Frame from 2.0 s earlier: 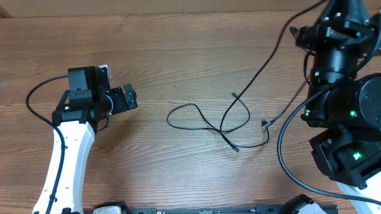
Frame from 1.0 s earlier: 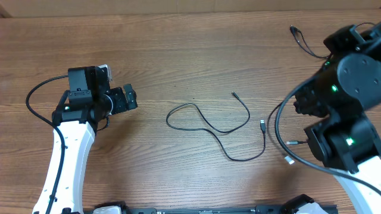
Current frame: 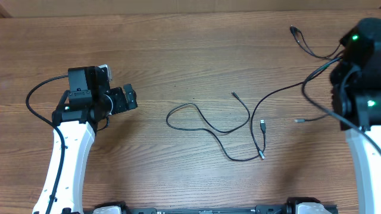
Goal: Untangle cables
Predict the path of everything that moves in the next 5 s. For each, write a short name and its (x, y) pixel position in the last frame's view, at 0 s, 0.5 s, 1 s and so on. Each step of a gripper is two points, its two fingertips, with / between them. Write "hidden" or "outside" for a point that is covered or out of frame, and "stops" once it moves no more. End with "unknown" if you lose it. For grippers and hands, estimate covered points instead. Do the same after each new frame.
long black cable: (301, 98) (316, 98) (326, 97) (333, 98) (335, 96) (336, 95) (336, 95) (336, 95) (336, 95) (336, 94) (336, 85)
robot's right gripper: outside outside outside outside outside (363, 47)/(367, 70) (290, 68)/(307, 85) (271, 96)/(292, 111) (268, 93)/(287, 108) (269, 80)/(287, 95) (277, 61)/(295, 74)

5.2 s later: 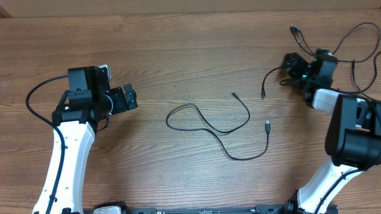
robot's right gripper: (289, 58)/(306, 72) (321, 62)/(333, 78) (294, 66)/(309, 82) (243, 94)/(268, 101) (195, 121)/(221, 117) (169, 129)/(194, 123) (163, 129)/(187, 124) (151, 135)/(175, 128) (158, 129)/(173, 124) (163, 123)/(175, 119) (167, 121)/(173, 119)

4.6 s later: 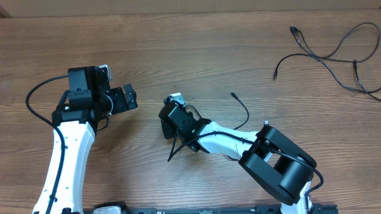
black cable with USB-A plug: (219, 127) (219, 127) (219, 127) (219, 124) (219, 121) (223, 121) (188, 104) (138, 76) (201, 121) (240, 119) (278, 117)
robot's right gripper: (165, 122)/(174, 119) (167, 121)/(173, 119) (167, 120)/(172, 119) (167, 119)/(170, 118) (169, 118)/(169, 118) (177, 129)/(177, 129) (162, 96)/(162, 96) (159, 70)/(159, 70) (233, 83)/(233, 83) (302, 83)/(302, 83) (348, 100)/(348, 101)

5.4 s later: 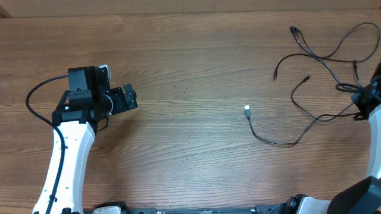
black cable with USB-A plug: (310, 116) (322, 114) (335, 113) (343, 115) (352, 117) stops
robot's right gripper: (374, 109)/(374, 109) outside outside outside outside outside (315, 70)/(345, 76) (257, 77)/(286, 71) (236, 83)/(263, 79) stops

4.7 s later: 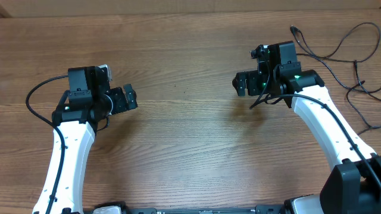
robot's left gripper: (107, 102)/(134, 94) (107, 102)/(134, 94) (107, 102)/(134, 94) (105, 69)/(136, 67) (104, 78)/(140, 85) (107, 108)/(142, 115) (108, 124)/(141, 128) stops

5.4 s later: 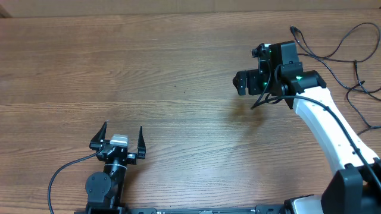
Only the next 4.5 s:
robot's right gripper: (235, 81)/(262, 77) (240, 77)/(269, 69) (263, 99)/(293, 93) (275, 115)/(306, 110) (275, 120)/(304, 118) (275, 120)/(305, 118) (268, 122)/(299, 117) stops

